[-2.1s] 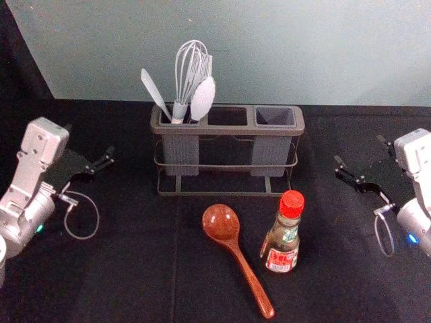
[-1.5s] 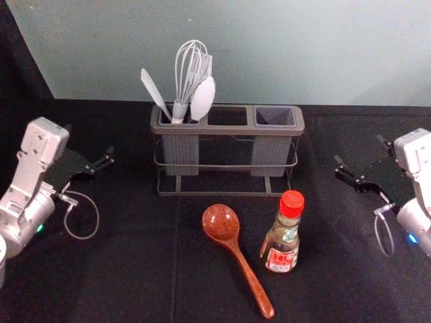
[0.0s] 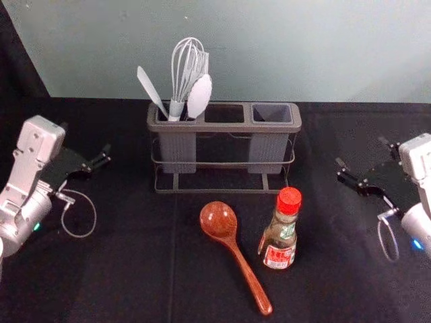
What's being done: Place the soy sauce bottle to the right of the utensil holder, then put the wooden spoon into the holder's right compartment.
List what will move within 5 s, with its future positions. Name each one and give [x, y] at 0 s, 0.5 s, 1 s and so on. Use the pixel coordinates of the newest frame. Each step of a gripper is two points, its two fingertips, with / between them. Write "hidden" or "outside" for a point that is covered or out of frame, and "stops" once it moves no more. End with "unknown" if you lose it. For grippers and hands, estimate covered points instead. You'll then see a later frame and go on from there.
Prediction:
soy sauce bottle with red cap: [281, 234] [281, 234] [281, 234] [281, 234] [281, 234] [281, 234] [284, 231] [299, 220] [326, 207] [340, 192] [343, 176]
robot's right gripper: [342, 171]/[382, 150] [345, 186]/[386, 162] [338, 205]/[379, 177] [313, 227]/[348, 193] [283, 227]/[316, 193] [269, 217]/[297, 189] [276, 208]/[290, 195] [291, 196]/[304, 184] [323, 181]/[338, 170] [345, 165]/[360, 155] [344, 147]/[358, 138]

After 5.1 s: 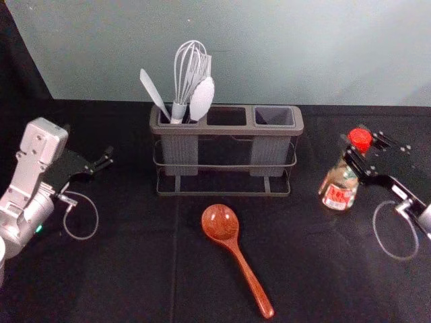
soy sauce bottle with red cap: [344, 173] [325, 160] [320, 158] [315, 156] stops
robot's right gripper: [341, 144]/[355, 135] [325, 131]/[338, 124] [319, 128]/[332, 121] [313, 128]/[338, 115] [321, 122]/[358, 103] [324, 132]/[364, 108] [305, 164]/[343, 137] [274, 202]/[309, 173] [252, 227]/[286, 197] [248, 230]/[282, 201] [249, 230]/[283, 200]

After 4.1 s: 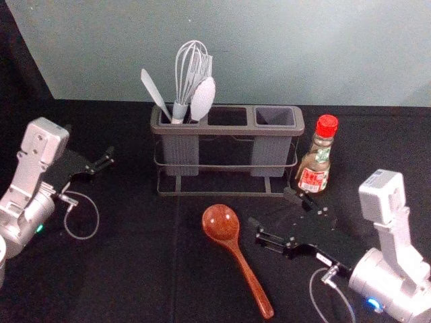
robot's right gripper: [250, 229]/[284, 199] [248, 230]/[282, 200] [249, 230]/[283, 200] [242, 244]/[275, 214] [223, 252]/[256, 221] [213, 243]/[246, 214] [209, 243]/[241, 215] [206, 247]/[237, 220] [203, 246]/[234, 219] [201, 244]/[232, 217] [200, 243]/[231, 216]

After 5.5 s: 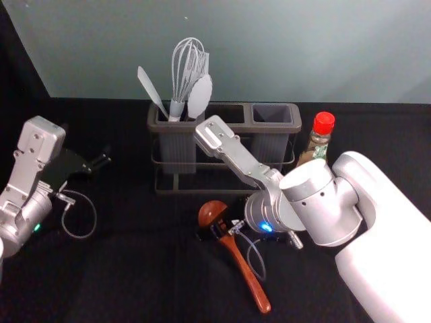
wooden spoon: [232, 248] [238, 245] [250, 238] [272, 224] [289, 205] [294, 192] [296, 190] [296, 189] [290, 161] [289, 114] [290, 68]
robot's right gripper: [201, 239]/[227, 216] [203, 233]/[230, 210] [214, 224]/[242, 198] [237, 209]/[267, 180] [257, 183]/[292, 154] [263, 173]/[302, 141] [266, 173]/[305, 141] [265, 173]/[305, 141] [261, 150]/[301, 118] [260, 100]/[302, 64] [265, 50]/[307, 15]

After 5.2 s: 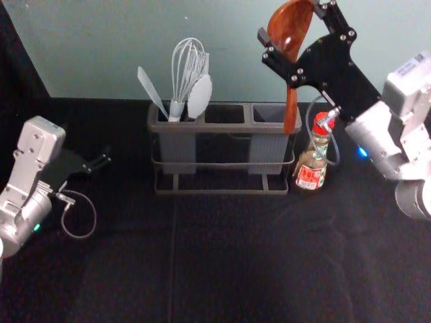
wooden spoon: [290, 52] [283, 46] [276, 46] [273, 68] [270, 91] [275, 101] [281, 107] [288, 113] stops
robot's right gripper: [264, 39]/[307, 5] [257, 24]/outside [255, 32]/[297, 2] [250, 55]/[289, 27] [251, 76]/[288, 50] [253, 86]/[289, 62] [252, 84]/[296, 55] [267, 66]/[317, 36] [306, 48]/[361, 17] [346, 42]/[404, 12] [373, 64]/[429, 36]

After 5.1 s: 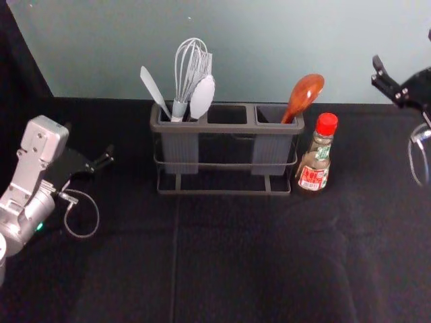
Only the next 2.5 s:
robot's right gripper: [375, 71]/[430, 44] [369, 112]/[416, 88] [361, 139]/[404, 119] [353, 148]/[394, 128] stops

